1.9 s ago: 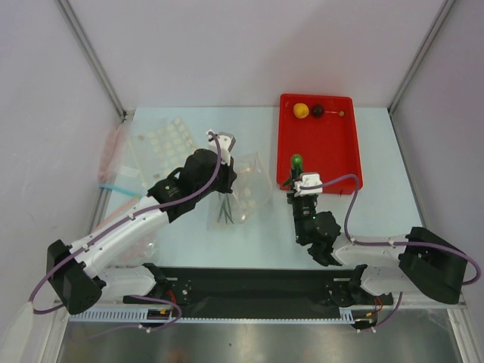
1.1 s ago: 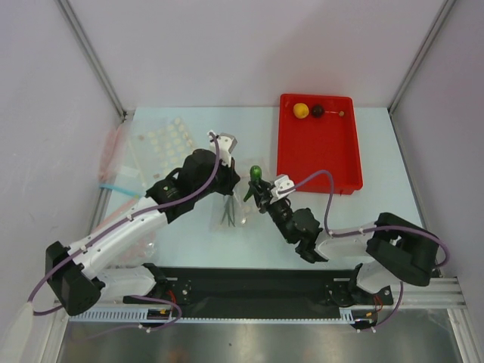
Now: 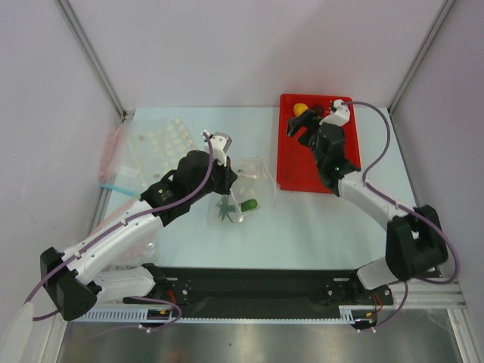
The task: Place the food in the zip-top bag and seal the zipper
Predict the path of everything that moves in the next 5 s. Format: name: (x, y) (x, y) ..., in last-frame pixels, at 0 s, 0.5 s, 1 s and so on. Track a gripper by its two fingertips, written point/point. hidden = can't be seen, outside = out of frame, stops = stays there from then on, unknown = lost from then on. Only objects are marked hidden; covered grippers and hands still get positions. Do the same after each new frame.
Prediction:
clear polka-dot zip-top bag: (241, 191) (235, 194) (235, 195) (234, 195) (234, 194) (233, 194) (232, 195) (230, 194) (234, 191) (234, 188) (238, 194)
green chili pepper: (240, 207) (231, 209) (232, 210) (231, 210) (231, 209) (230, 210) (229, 211) (226, 211) (231, 206) (234, 202) (243, 209)
yellow lemon: (301, 110) (301, 110) (301, 110) hidden hidden (294, 120) (262, 143) (255, 166) (266, 177) (244, 188) (234, 200)
green onion: (227, 202) (217, 206) (216, 206) (215, 206) (214, 206) (214, 206) (213, 206) (211, 202) (219, 193) (221, 196) (228, 206)
robot's left gripper: (236, 175)/(236, 175) (229, 177)/(229, 177) (229, 176)/(229, 176) (229, 176)/(229, 176) (228, 176)/(228, 176) (228, 176)/(228, 176) (229, 176)/(229, 176) (227, 178)/(227, 178) (224, 176)/(224, 176) (233, 175)/(233, 175) (238, 174)/(238, 174)
robot's right gripper: (290, 120)/(309, 128) (291, 104)/(311, 112) (293, 110)/(313, 114) (293, 109)/(313, 112) (296, 110)/(307, 112) (294, 114)/(306, 114) (255, 138)/(268, 133) (247, 176)/(261, 169) (261, 185)/(276, 177) (241, 195)/(253, 184) (243, 185)/(261, 171)

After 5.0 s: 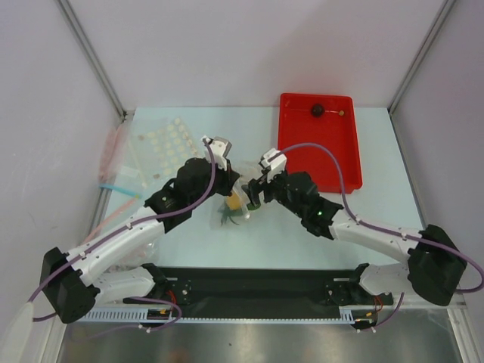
clear polka-dot zip-top bag: (238, 194) (238, 194) (234, 197) (233, 196) (231, 195) stops
green chili pepper: (243, 209) (237, 209) (230, 212) (228, 211) (227, 210) stops
yellow lemon: (234, 200) (227, 200) (220, 203) (219, 203) (217, 203) stops
dark purple plum: (318, 110) (318, 110) hidden hidden hidden (311, 118) (286, 137) (263, 169) (239, 187) (229, 200) (229, 200)
green onion: (228, 206) (222, 205) (215, 206) (214, 206) (212, 206) stops
robot's left gripper: (238, 174)/(238, 174) (231, 174)/(231, 174) (225, 175)/(225, 175) stops
robot's right gripper: (243, 185)/(261, 171) (300, 127)/(321, 129) (306, 104)/(325, 112) (316, 106)/(333, 116) (314, 108)/(321, 113) (308, 111)/(316, 117) (282, 138)/(290, 138) (258, 188)/(264, 180) (235, 193)/(243, 180) (251, 179)/(265, 167) (294, 160)/(303, 159)

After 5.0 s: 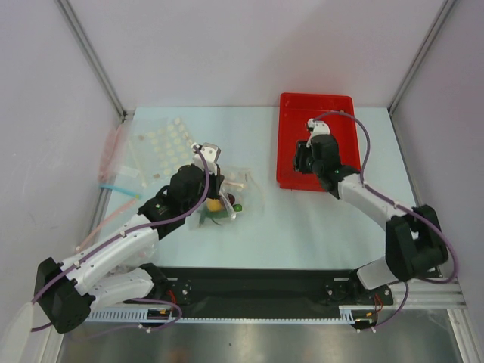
small tan berry with thin stem: (340, 113) (340, 113) (324, 128) hidden hidden hidden hidden hidden hidden (272, 163) (252, 181)
red plastic tray: (318, 143) (318, 143) (309, 163) (309, 163) (309, 163) (312, 162) stops
robot's right gripper: (293, 161)/(302, 160) (291, 176)/(298, 176) (295, 174)/(306, 174) (308, 139)/(321, 142) (316, 123)/(329, 127) (321, 128)/(333, 132) (325, 126)/(334, 129) (327, 124)/(330, 125) (319, 129)/(322, 129) (275, 157)/(278, 157) (251, 190)/(253, 188)

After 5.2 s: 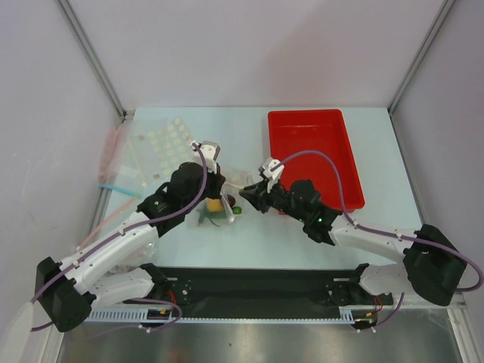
clear polka-dot zip-top bag: (228, 198) (235, 203) (238, 205) (229, 204) (223, 204) (222, 206) (233, 202) (251, 191) (259, 185) (262, 183) (264, 186)
green chili pepper: (224, 214) (232, 219) (236, 222) (228, 219) (223, 218) (222, 220) (231, 217) (248, 204) (254, 199) (255, 198) (261, 201)
yellow lemon: (215, 204) (224, 210) (230, 213) (220, 210) (213, 211) (213, 213) (222, 211) (238, 200) (245, 196) (247, 196) (250, 198)
dark purple plum: (229, 200) (239, 206) (244, 209) (233, 204) (226, 204) (226, 206) hidden (252, 195) (254, 195) (257, 194) (262, 193)
green onion: (209, 207) (219, 211) (224, 213) (217, 213) (211, 215) (211, 216) (221, 215) (237, 200) (244, 192) (245, 190) (249, 192)
robot's left gripper: (224, 178)/(224, 178) (229, 177)/(229, 177) (231, 186)/(231, 186) (215, 181)/(215, 181) (215, 181)/(215, 181) (218, 183)/(218, 183) (232, 189)/(232, 189) (247, 198)/(264, 213) (261, 205)/(277, 231) (259, 207)/(273, 226) (267, 214)/(267, 214)
robot's right gripper: (241, 191)/(243, 189) (229, 181)/(243, 170) (258, 180)/(275, 168) (260, 194)/(276, 186) (256, 196)/(271, 189) (255, 192)/(266, 190) (260, 191)/(260, 191) (277, 181)/(277, 181) (287, 180)/(287, 180) stops

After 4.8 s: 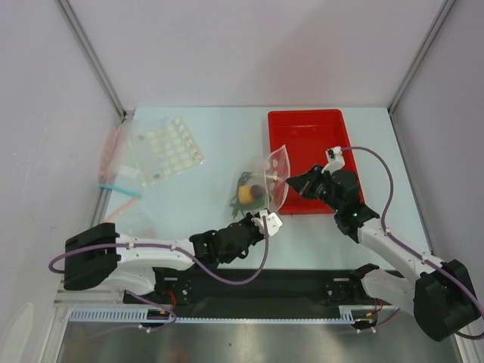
clear polka-dot zip-top bag: (261, 185) (265, 192) (258, 216) (261, 226) (260, 230) (257, 229) (258, 229) (254, 231) (249, 233) (245, 235) (244, 236)
green chili pepper: (253, 202) (265, 206) (260, 232) (266, 238) (264, 242) (259, 244) (257, 243) (253, 245) (248, 246) (244, 249) (243, 252)
yellow lemon: (247, 194) (253, 207) (257, 233) (254, 239) (252, 241) (250, 241) (249, 241) (247, 243) (244, 245) (242, 248) (243, 250)
dark purple plum: (257, 191) (265, 199) (265, 218) (264, 220) hidden hidden hidden hidden hidden hidden hidden
green onion: (244, 190) (254, 198) (255, 222) (256, 230) (254, 231) (252, 231) (252, 232) (249, 232) (246, 233) (242, 234) (242, 234)
robot's left gripper: (266, 214)/(266, 215) (267, 216)/(267, 216) (250, 236)/(250, 236) (252, 258)/(252, 258) (251, 261)/(251, 262) (248, 256)/(248, 256) (244, 252)/(247, 261) (247, 254)/(247, 256) (241, 250)/(241, 250) (236, 245)/(239, 254) (238, 246)/(241, 257)
robot's right gripper: (288, 179)/(288, 179) (289, 178)/(299, 177) (279, 207)/(282, 195) (255, 252)/(252, 235) (247, 258)/(244, 247) (244, 257)/(242, 249) (240, 250)/(240, 249) (240, 247)/(240, 246) (242, 241)/(242, 240) (246, 235)/(246, 234) (243, 241)/(243, 240)

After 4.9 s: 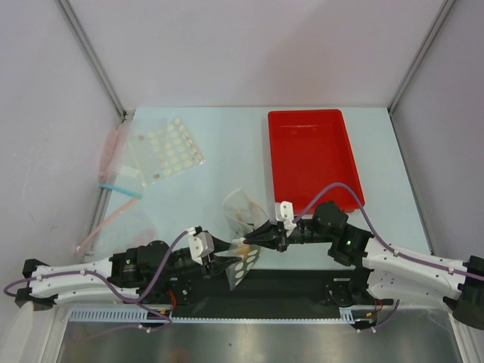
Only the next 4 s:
clear polka-dot zip-top bag: (244, 236) (243, 238) (232, 241) (216, 240) (214, 226) (226, 212) (247, 201) (253, 200) (253, 200)
green chili pepper: (244, 252) (243, 254) (228, 257) (213, 260) (209, 245) (220, 230) (245, 220) (253, 217) (253, 217)
yellow lemon: (244, 250) (242, 250) (225, 247) (212, 248) (212, 233) (220, 220) (244, 210) (252, 208) (252, 208)
dark purple plum: hidden hidden hidden (194, 248) (197, 234) (206, 221) (231, 209) (238, 207) (238, 207)
green onion: (242, 234) (241, 236) (216, 248) (191, 247) (189, 234) (201, 220) (225, 207) (232, 204) (229, 203)
robot's left gripper: (239, 247)/(242, 258) (241, 251)/(241, 251) (227, 238)/(227, 238) (190, 214)/(190, 214) (178, 203)/(178, 203) (189, 192)/(189, 192) (209, 175)/(209, 175) (213, 175)/(238, 181) (169, 182)/(192, 177)
robot's right gripper: (243, 239)/(243, 239) (241, 245)/(241, 244) (244, 239)/(244, 238) (253, 221)/(254, 221) (271, 202)/(271, 202) (276, 198)/(277, 198) (289, 186)/(290, 186) (298, 176)/(325, 176) (331, 164)/(356, 177)

